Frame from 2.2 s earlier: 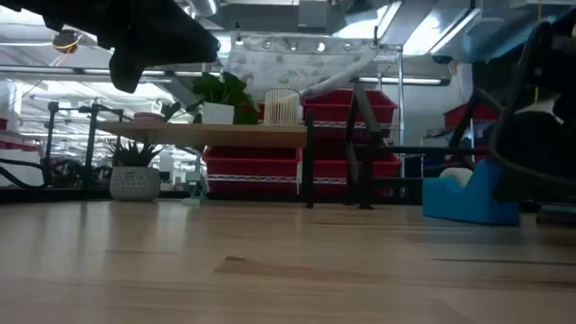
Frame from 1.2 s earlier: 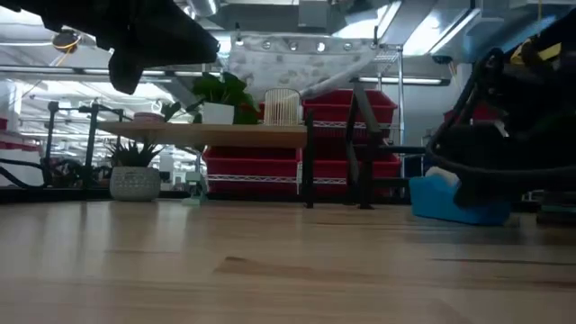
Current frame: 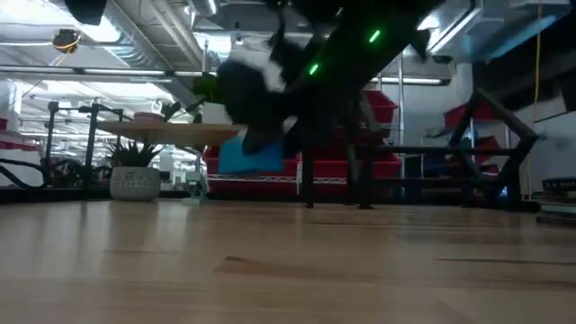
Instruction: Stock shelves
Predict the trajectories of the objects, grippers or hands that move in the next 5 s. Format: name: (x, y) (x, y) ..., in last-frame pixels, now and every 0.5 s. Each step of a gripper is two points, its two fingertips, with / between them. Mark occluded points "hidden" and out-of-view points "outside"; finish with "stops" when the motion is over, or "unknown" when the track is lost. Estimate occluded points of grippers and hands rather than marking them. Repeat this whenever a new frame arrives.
blue tape dispenser: (253, 151) (238, 167) (248, 168) (257, 174) (262, 183) stops
black paperback The Outsiders: (565, 184) (565, 184) (565, 184) (565, 184) (565, 184) (565, 184) (565, 184) (565, 184) (565, 184) (555, 194) (515, 209)
left gripper: (95, 23)/(87, 22) (93, 24)/(85, 22) (93, 24)/(85, 22) (92, 26)/(84, 25) (91, 30)/(82, 28) (90, 32)/(81, 30) (90, 33)/(80, 31) (93, 37)/(81, 34) (181, 24)/(171, 18) (280, 37)/(279, 23) (308, 76)/(313, 61)
right gripper: (244, 151)/(273, 144) (225, 167)/(254, 165) (234, 168)/(263, 168) (243, 171)/(272, 171) (247, 173)/(276, 173) (245, 180)/(283, 175) (290, 154)/(328, 145) (364, 108)/(387, 97) outside outside outside

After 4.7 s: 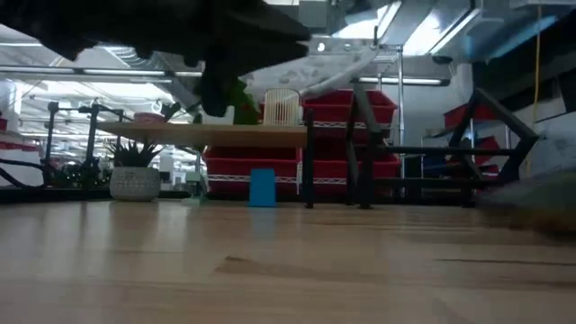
black paperback The Outsiders: (549, 200) (492, 215) (470, 221) (470, 221) (470, 220) (468, 219) (471, 174) (488, 121) (484, 97) (467, 96) (457, 95)
thin book with pink and dark cover: hidden hidden hidden hidden hidden hidden (536, 231) (538, 232) (519, 235) (507, 237) (508, 237)
left gripper: (308, 52)/(311, 35) (308, 93)/(315, 78) (304, 135)/(311, 121) (324, 164)/(332, 151) (387, 171)/(399, 161) (383, 200)/(402, 192) (369, 204)/(392, 192) (353, 106)/(369, 93) outside (364, 108)/(383, 90) (363, 136)/(380, 117)
right gripper: outside (426, 117)/(434, 90) (484, 119)/(496, 104) (530, 138)/(543, 131) (501, 180)/(506, 165) (474, 181)/(493, 191) (462, 142)/(484, 170) (478, 76)/(500, 103) (477, 37)/(497, 57) (463, 34)/(481, 52) (456, 33)/(474, 51)

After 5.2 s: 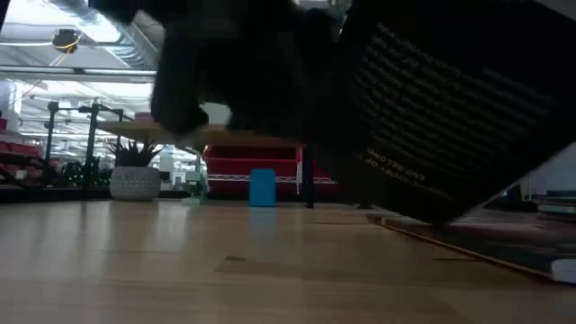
black paperback The Outsiders: (455, 94) (426, 82) (406, 78) (407, 99) (438, 129) (455, 141) (452, 137) (440, 133) (434, 133) (447, 136) (451, 78)
left gripper: (363, 155)/(378, 135) (341, 162)/(355, 146) (314, 151)/(326, 135) (306, 157)/(319, 142) (329, 186)/(339, 169) (357, 168)/(365, 154) (353, 162)/(360, 150) (332, 193)/(341, 179) (317, 193)/(328, 180) (317, 101)/(335, 97) (280, 42)/(290, 35)
right gripper: (455, 31)/(472, 50) (425, 22)/(448, 31) (393, 32)/(419, 24) (392, 93)/(409, 74) (452, 125)/(464, 104) (531, 141)/(540, 118) (513, 146)/(523, 123) (469, 147)/(482, 125) (439, 144)/(455, 124) (455, 148)/(471, 129) (449, 83)/(471, 70)

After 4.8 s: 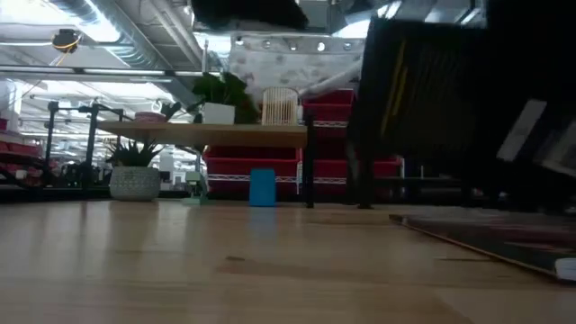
black paperback The Outsiders: (466, 112) (428, 25) (410, 61) (412, 61) (379, 55) (399, 83) (383, 125) (369, 133) (362, 133) (355, 131) (347, 131)
black book rack: (439, 155) (439, 155) (439, 155) (439, 155) (439, 155) (439, 155) (439, 155) (435, 154) (429, 153) (422, 152) (412, 151)
left gripper: (297, 30)/(309, 23) (254, 61)/(262, 52) (251, 63)/(259, 54) (251, 65)/(259, 56) (256, 72)/(264, 64) (254, 73)/(262, 64) (256, 74)/(264, 65) (257, 76)/(266, 67) stops
right gripper: (472, 126)/(489, 108) (414, 18)/(445, 14) (401, 47)/(426, 43) (402, 47)/(426, 43) (372, 41)/(395, 36) (392, 72)/(414, 68) (375, 119)/(396, 113) (362, 126)/(381, 122) (355, 127)/(374, 123) (347, 119)/(381, 121) (340, 97)/(373, 104)

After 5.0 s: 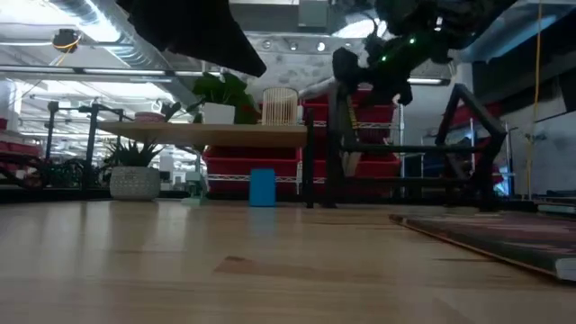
black paperback The Outsiders: (347, 131) (347, 131) (347, 131) (343, 131) (339, 131) stops
left gripper: (258, 77)/(266, 69) (260, 78)/(268, 70) (264, 80)/(271, 72) (264, 81)/(271, 72) (264, 81)/(271, 73) (264, 81)/(271, 73) (264, 81)/(271, 74) (264, 82)/(271, 74) stops
right gripper: (340, 97)/(373, 104) (362, 99)/(372, 101) (364, 142)/(374, 144) (356, 143)/(366, 146) (350, 142)/(360, 146) (346, 146)/(356, 149) (342, 150)/(352, 153) (348, 152)/(358, 155) (366, 153)/(377, 154) (384, 153)/(396, 153) (399, 154)/(412, 154)

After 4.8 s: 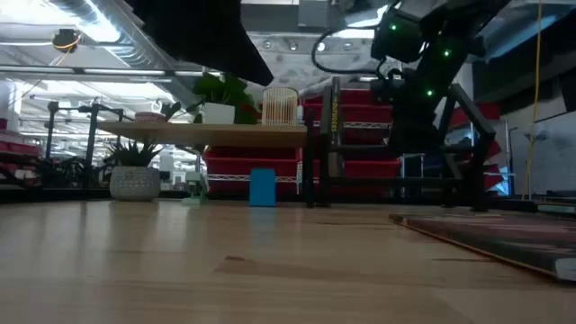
thin book with pink and dark cover: (518, 237) (518, 237) (518, 237) (518, 237) (518, 237) (518, 237) (508, 239) (416, 248) (358, 247) (355, 241) (353, 248)
left gripper: (266, 86)/(274, 78) (266, 86)/(274, 78) (266, 86)/(274, 78) (266, 86)/(274, 78) (266, 86)/(274, 78) (266, 88)/(273, 80) (257, 138)/(268, 132) (232, 160)/(244, 155) (216, 183)/(228, 177) (215, 218)/(228, 212) (234, 209)/(245, 204)
right gripper: (395, 153)/(408, 153) (405, 155)/(418, 155) (411, 156)/(423, 156) (413, 154)/(426, 153) (415, 141)/(428, 140) (427, 102)/(435, 113) (478, 173)/(492, 174) (423, 166)/(438, 161) (397, 149)/(421, 166) (430, 186)/(470, 231) (430, 213)/(480, 245)

